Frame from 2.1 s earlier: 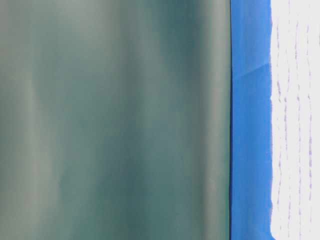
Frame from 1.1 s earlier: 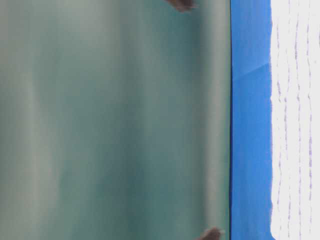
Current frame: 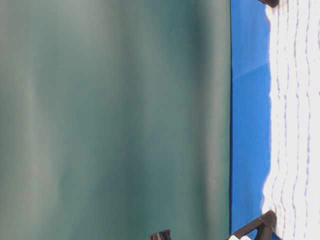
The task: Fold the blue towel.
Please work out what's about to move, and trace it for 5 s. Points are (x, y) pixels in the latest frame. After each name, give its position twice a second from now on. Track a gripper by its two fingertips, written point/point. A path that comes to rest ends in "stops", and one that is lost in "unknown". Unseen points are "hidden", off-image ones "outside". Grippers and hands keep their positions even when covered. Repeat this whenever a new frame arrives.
white towel with blue stripes: (300, 120) (298, 120) (292, 120) (285, 120) (276, 115) (302, 127) (313, 132) (318, 122) stops
left gripper: (274, 214)/(273, 212) (274, 216)/(272, 215) (261, 222)/(259, 221) (247, 228)/(245, 227) outside outside outside outside outside (251, 237)/(247, 236) (280, 236)/(277, 236)
right gripper: (275, 5)/(273, 5) (273, 5)/(271, 5) (258, 3)/(255, 3) (242, 1)/(240, 1) outside outside outside outside outside outside outside

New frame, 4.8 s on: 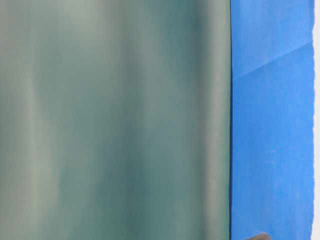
white towel with blue stripes: (318, 122) (318, 121) (318, 120) (310, 124) (299, 123) (287, 116) (275, 108) (265, 83) (260, 33) (268, 61) (277, 89)
left gripper: (267, 235)/(265, 235) (303, 238)/(300, 237) (317, 239)/(314, 239) (282, 237)/(279, 236) (257, 238)/(254, 237) (237, 194)/(234, 193) (218, 139)/(214, 137) (204, 76)/(199, 75) (196, 1)/(191, 1) (222, 40)/(217, 39) (248, 80)/(243, 78)
right gripper: outside outside outside outside outside outside outside (173, 74)/(171, 75) (174, 76)/(171, 77) (189, 98)/(186, 99) (204, 120)/(201, 121)

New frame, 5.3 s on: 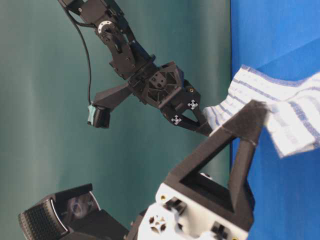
white towel with blue stripes: (282, 107) (287, 110) (293, 122) (295, 130) (295, 130) (295, 130) (295, 130) (295, 130) (293, 129) (293, 129) (280, 132)
left gripper: (265, 105)/(259, 103) (267, 108)/(262, 105) (266, 155)/(260, 148) (209, 190)/(202, 184) (148, 196)/(141, 192) (173, 180)/(169, 178) (214, 162)/(211, 160) (248, 154)/(245, 152) (257, 150)/(255, 149) (257, 150)/(255, 148) (231, 158)/(229, 156)
right gripper: (213, 134)/(210, 134) (217, 141)/(214, 142) (219, 147)/(216, 148) (189, 127)/(185, 129) (155, 84)/(152, 86) (179, 80)/(175, 82) (219, 89)/(216, 91) (251, 95)/(248, 97) (257, 93)/(255, 95) (256, 94)/(254, 96) (234, 100)/(232, 102)

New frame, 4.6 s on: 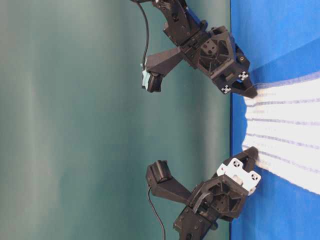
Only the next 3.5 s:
white towel with blue stripes: (293, 130) (278, 133) (282, 134) (286, 135) (295, 135) (308, 133) (312, 135) (312, 136)
left gripper: (257, 150)/(255, 149) (226, 160)/(224, 158) (248, 175)/(244, 172) (270, 189)/(265, 186) (292, 195)/(289, 193) (316, 196)/(314, 193) (319, 207)/(316, 191) (296, 231)/(279, 205)
right gripper: (256, 95)/(254, 97) (230, 101)/(227, 103) (246, 92)/(243, 94) (263, 84)/(260, 86) (285, 77)/(281, 80) (310, 73)/(305, 77) (319, 70)/(303, 76) (270, 54)/(252, 69)

